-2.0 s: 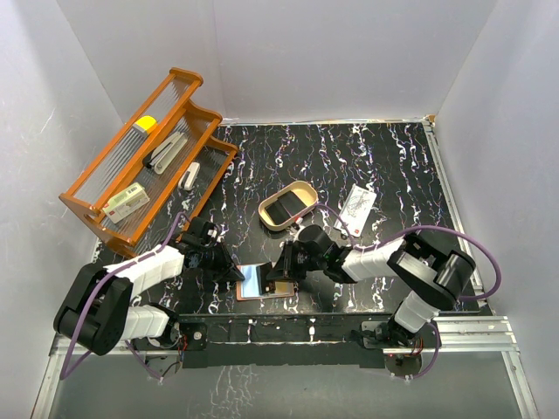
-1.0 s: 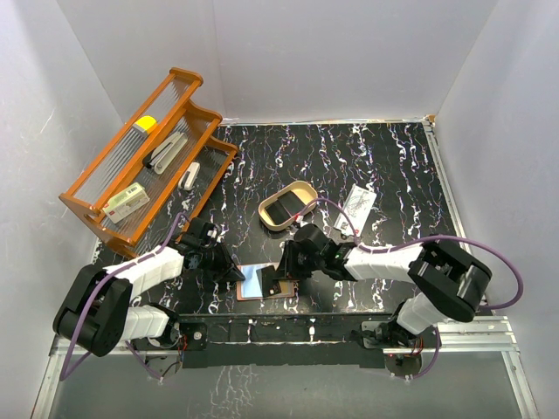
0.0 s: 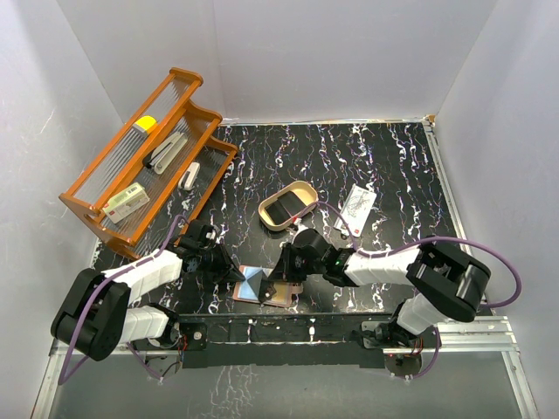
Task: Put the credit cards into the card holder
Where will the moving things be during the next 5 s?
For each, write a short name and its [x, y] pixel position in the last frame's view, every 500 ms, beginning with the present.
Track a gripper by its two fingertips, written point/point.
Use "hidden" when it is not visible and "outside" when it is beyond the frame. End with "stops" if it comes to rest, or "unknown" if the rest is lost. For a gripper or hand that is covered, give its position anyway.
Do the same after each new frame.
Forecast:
black credit card: [261, 286] [259, 289] [258, 291] [262, 289] [263, 289] [263, 289] [266, 283] [270, 273] [273, 270] stops
brown leather card holder: [264, 286] [262, 289] [259, 292] [259, 292] [259, 292] [259, 292] [263, 287] [269, 278] [271, 274] stops
robot's left gripper: [243, 279]/[243, 278] [243, 279]/[244, 278] [240, 279]/[242, 278] [234, 282]/[237, 280] [240, 290]/[242, 289] [241, 290]/[242, 289] [241, 290]/[242, 289] [249, 261]/[250, 260] [258, 266]/[258, 265] [260, 270]/[260, 270] [260, 270]/[260, 270]
robot's right gripper: [268, 278]/[270, 279] [263, 284]/[266, 285] [265, 284]/[266, 284] [268, 274]/[269, 274] [271, 272]/[279, 273] [286, 291]/[299, 293] [291, 299]/[294, 299] [301, 267]/[303, 268] [294, 255]/[305, 255] [280, 258]/[291, 259] [278, 260]/[286, 261]

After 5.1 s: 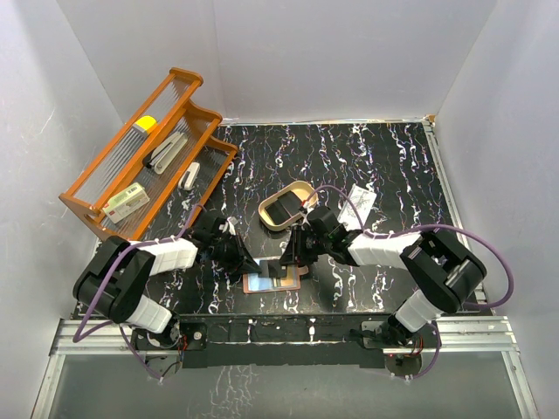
black credit card: [273, 269] [280, 262] [283, 253] [278, 243] [276, 246] [278, 258] [278, 258] [279, 258] [278, 263] [278, 268] [278, 271]
robot's left gripper: [259, 271]/[260, 270] [255, 269]/[259, 266] [266, 251]/[271, 240] [269, 243]/[271, 233] [271, 244]/[271, 243] [271, 260]/[271, 260] [267, 267]/[270, 262] [247, 268]/[249, 267] [244, 277]/[245, 276] stops
robot's right gripper: [280, 261]/[284, 262] [288, 257]/[290, 257] [292, 247]/[293, 247] [289, 231]/[290, 232] [286, 250]/[291, 252] [281, 262]/[286, 263] [282, 262]/[283, 262] [285, 259]/[286, 259] [285, 263]/[286, 263] [281, 269]/[282, 269] [284, 274]/[286, 274]

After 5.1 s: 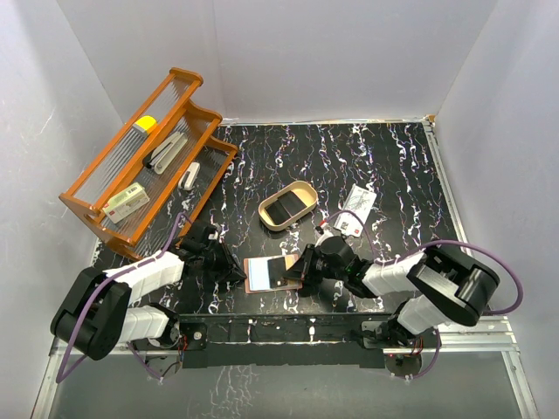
black credit card: [278, 271] [271, 271] [270, 271] [269, 271] [267, 272] [266, 272] [266, 272] [266, 272] [264, 269] hidden hidden
robot's left gripper: [245, 276]/[246, 276] [246, 276]/[247, 275] [247, 276]/[247, 275] [247, 276]/[248, 276] [243, 272]/[250, 266] [239, 270]/[253, 260] [243, 272]/[256, 262] [249, 272]/[261, 262] [257, 259]/[265, 249] [264, 260]/[269, 252] [267, 265]/[274, 257]
robot's right gripper: [284, 274]/[285, 275] [275, 272]/[277, 273] [278, 265]/[286, 266] [265, 268]/[272, 268] [269, 263]/[281, 261] [294, 256]/[312, 253] [305, 258]/[314, 256] [307, 263]/[309, 262] [295, 265]/[298, 265] stops

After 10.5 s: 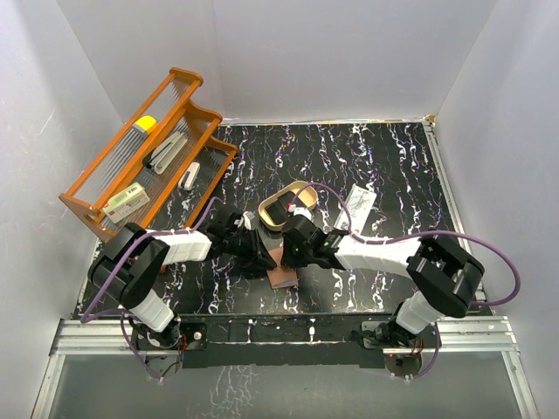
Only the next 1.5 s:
robot's left gripper: [273, 267]/[276, 265] [273, 268]/[276, 265] [270, 267]/[275, 263] [255, 239]/[269, 233]
robot's right gripper: [282, 264]/[284, 264] [282, 265]/[284, 264] [285, 266]/[288, 265] [278, 244]/[299, 240]

